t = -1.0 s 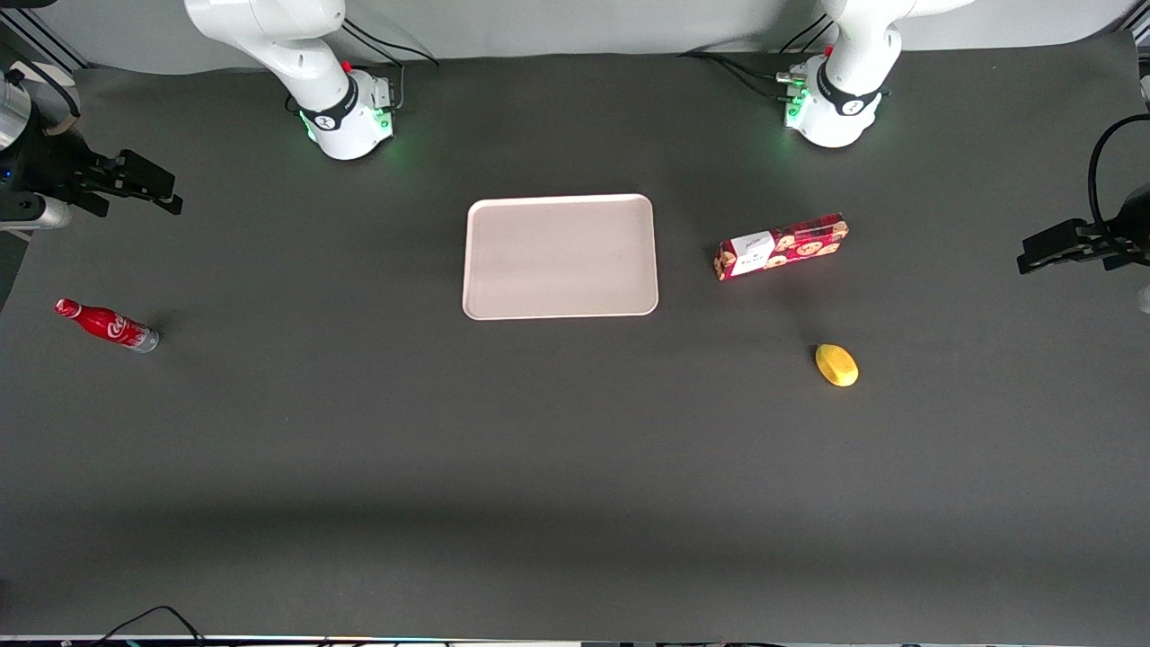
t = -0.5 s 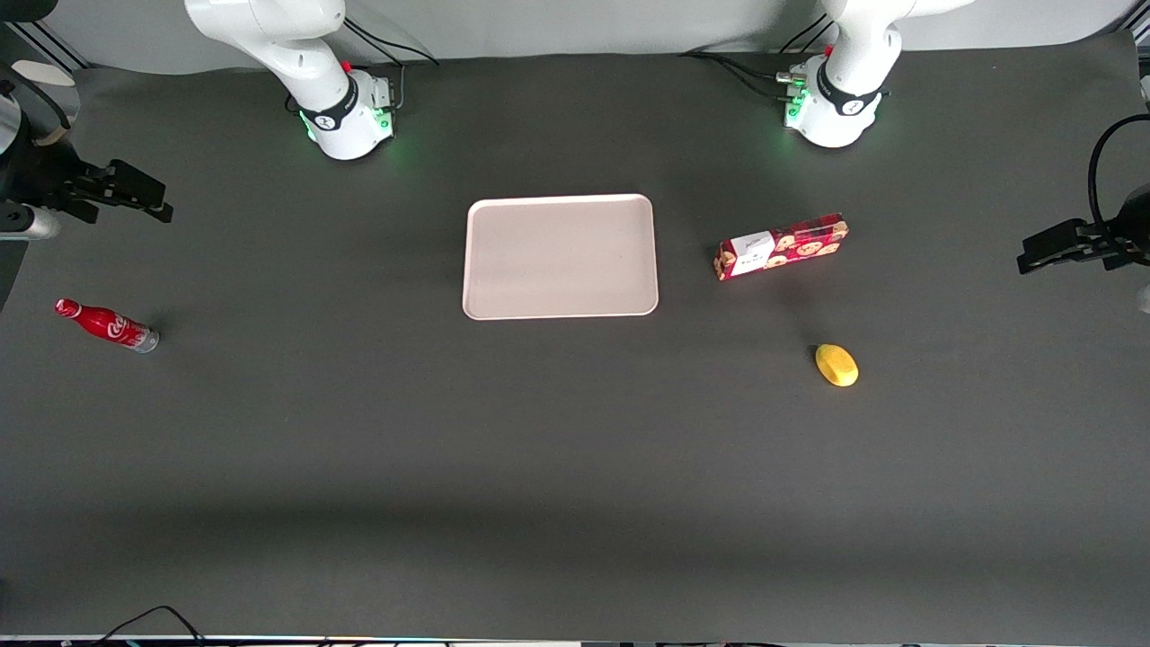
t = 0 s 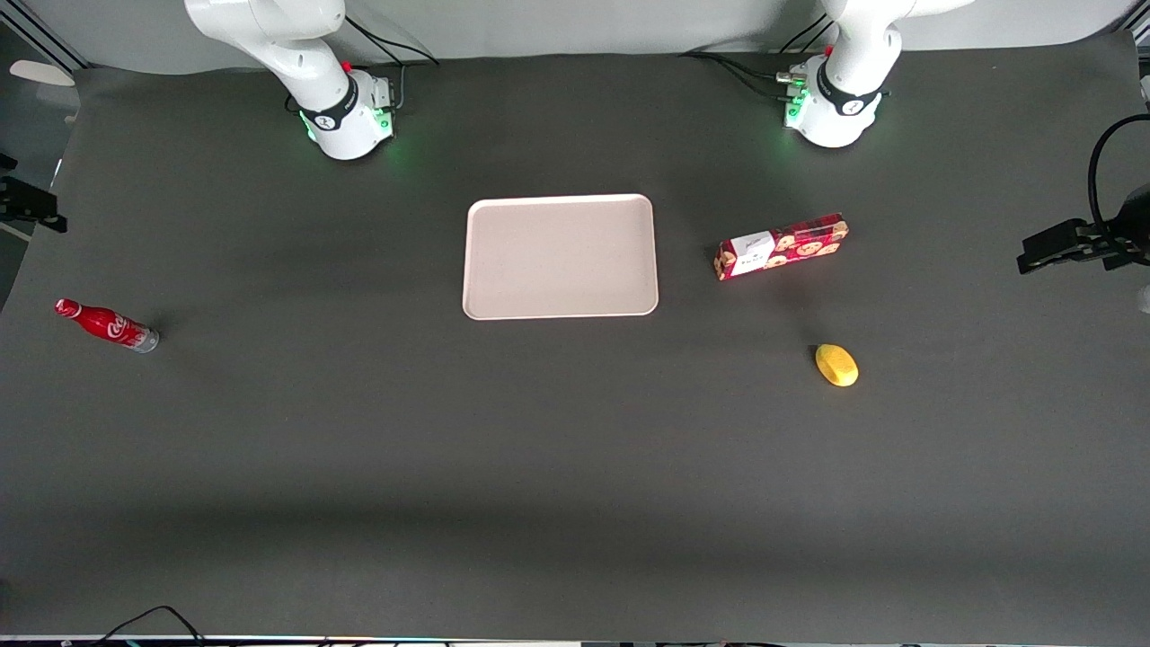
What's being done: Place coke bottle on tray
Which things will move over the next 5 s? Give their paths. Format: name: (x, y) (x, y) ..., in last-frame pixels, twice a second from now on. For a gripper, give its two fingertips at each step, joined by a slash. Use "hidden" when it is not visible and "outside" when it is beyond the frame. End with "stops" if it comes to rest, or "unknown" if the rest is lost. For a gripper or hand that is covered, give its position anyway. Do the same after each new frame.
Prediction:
red coke bottle: (110, 325) (110, 325) (110, 325) (110, 325) (107, 327) (115, 309) (126, 285) (138, 260) (275, 193) (410, 205) (477, 234)
gripper: outside/(64, 228) outside/(49, 272) (32, 332)/(87, 306) (38, 328)/(85, 305) (65, 324)/(84, 314) (67, 324)/(83, 316) (50, 318)/(67, 309) (77, 257)/(97, 250) (190, 166)/(213, 163) (405, 189)/(424, 191) (449, 225)/(466, 228)

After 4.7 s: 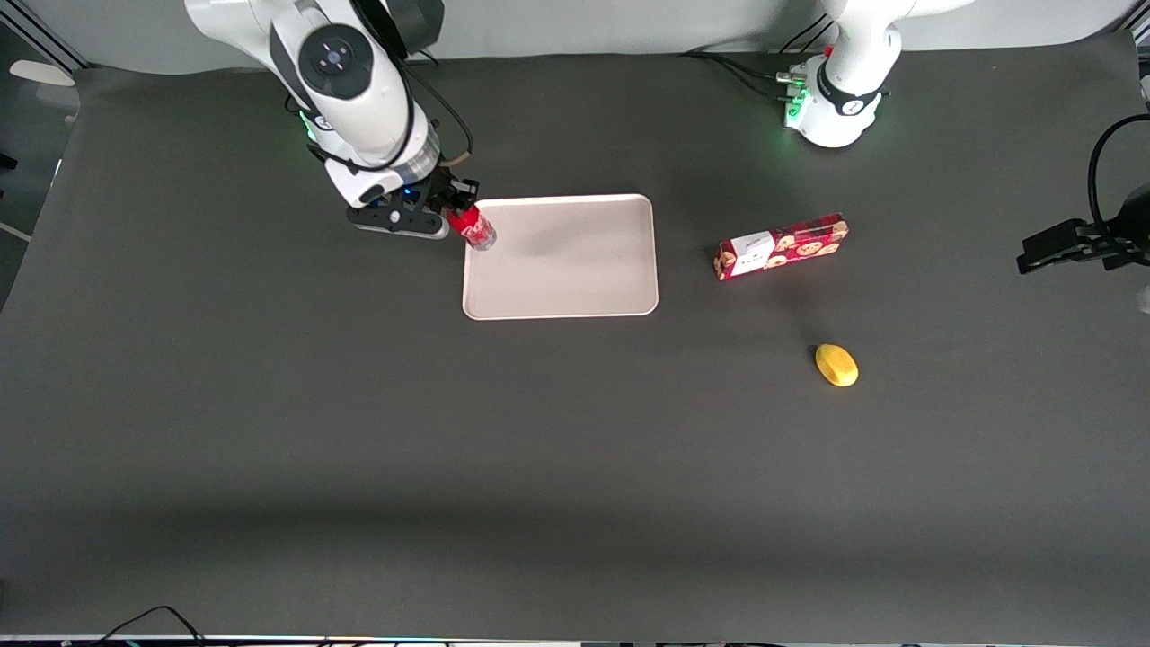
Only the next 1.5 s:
red coke bottle: (471, 225) (482, 243) (491, 249) (494, 246)
gripper: (440, 210)/(457, 212) (457, 233)/(473, 236) (461, 239)/(481, 244) (428, 227)/(479, 240)

